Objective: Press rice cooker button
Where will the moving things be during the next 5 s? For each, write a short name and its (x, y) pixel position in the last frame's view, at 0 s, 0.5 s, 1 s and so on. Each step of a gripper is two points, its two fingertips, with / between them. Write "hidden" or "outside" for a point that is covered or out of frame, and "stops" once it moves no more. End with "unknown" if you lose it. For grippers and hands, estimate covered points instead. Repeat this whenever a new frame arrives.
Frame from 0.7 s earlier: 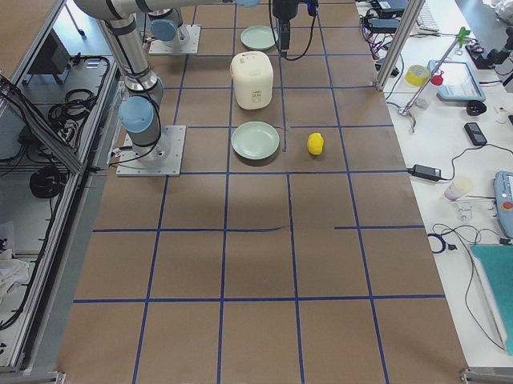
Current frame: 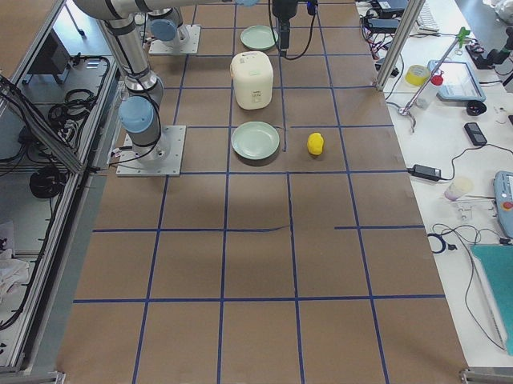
cream rice cooker: (252, 80) (252, 80) (252, 80) (252, 80) (252, 80) (252, 80) (252, 80) (252, 79) (252, 79) (251, 67) (251, 64)
black robot gripper: (283, 56)/(285, 56) (284, 57)/(285, 57) (281, 55)/(283, 55) (275, 57)/(276, 57) (266, 62)/(268, 62) (258, 67)/(259, 67) (257, 68)/(259, 68) (258, 69)/(260, 69) (260, 69)/(261, 69) (276, 64)/(277, 64) (288, 64)/(290, 64)

